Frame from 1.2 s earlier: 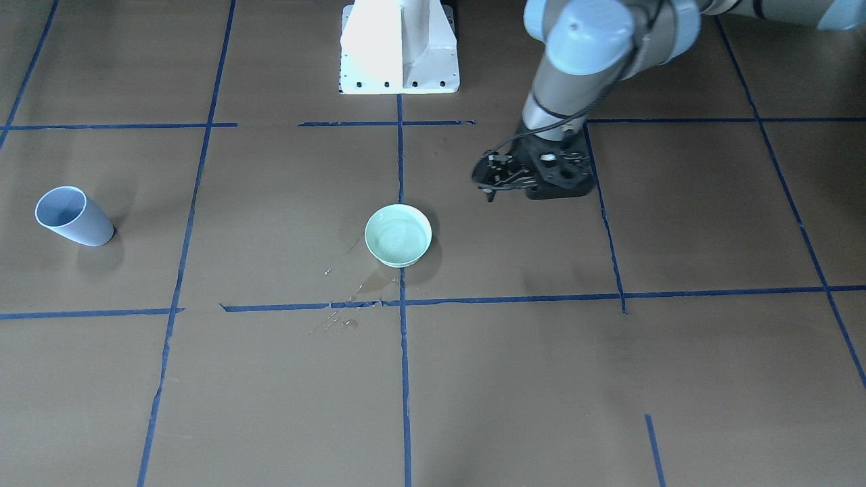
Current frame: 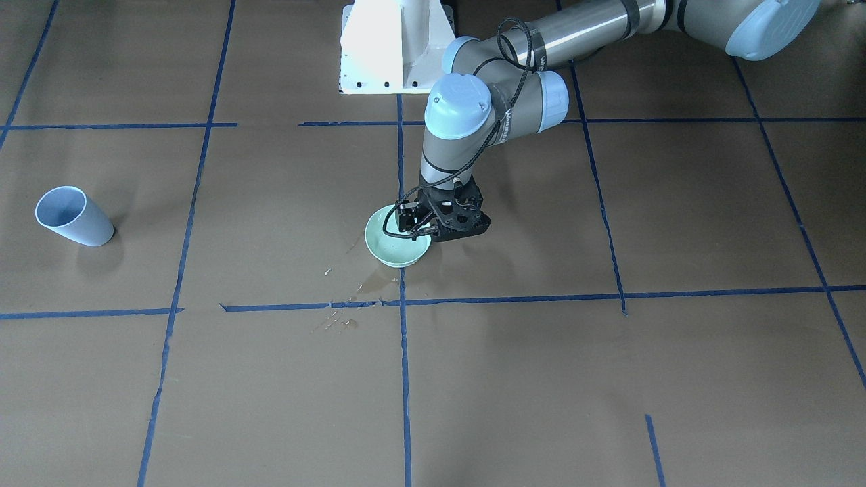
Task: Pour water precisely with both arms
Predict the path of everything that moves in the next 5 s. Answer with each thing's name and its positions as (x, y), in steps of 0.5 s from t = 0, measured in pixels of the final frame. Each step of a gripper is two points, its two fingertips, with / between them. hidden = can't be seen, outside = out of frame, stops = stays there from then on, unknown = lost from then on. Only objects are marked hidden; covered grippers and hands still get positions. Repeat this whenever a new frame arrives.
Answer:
pale green bowl: (398, 235) (399, 236) (400, 237) (403, 236) (406, 235) (484, 233) (577, 231) (665, 224) (724, 219) stops
robot's left gripper: (455, 229)/(413, 237) (441, 232)/(421, 236) (428, 231)/(427, 232) (424, 231)/(422, 231) (431, 233)/(430, 233) (492, 226)/(491, 226) (612, 233)/(611, 233) (725, 228)/(723, 228) (760, 225)/(759, 225) stops

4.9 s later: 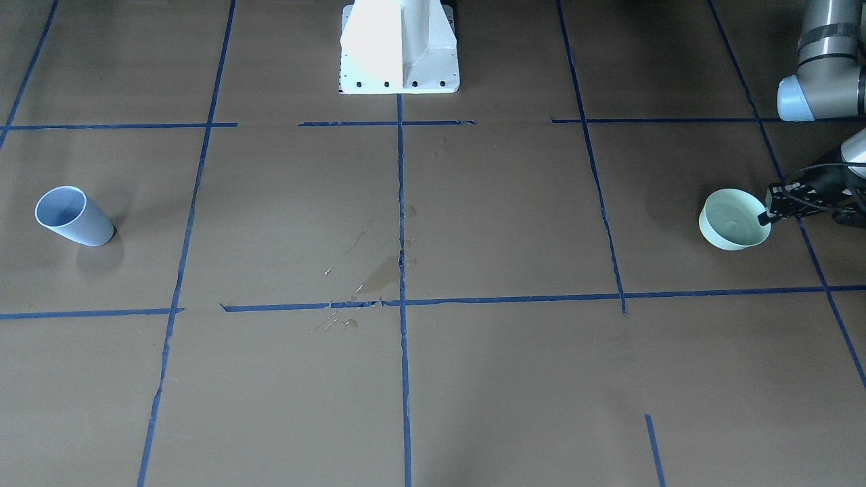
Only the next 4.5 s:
pale green bowl: (735, 219) (717, 223) (709, 225) stops
robot's left gripper: (762, 222)/(761, 222) (748, 224)/(747, 224) (742, 224)/(722, 221) (747, 221)/(712, 213) (793, 223)/(752, 214) outside/(845, 203) outside outside outside outside

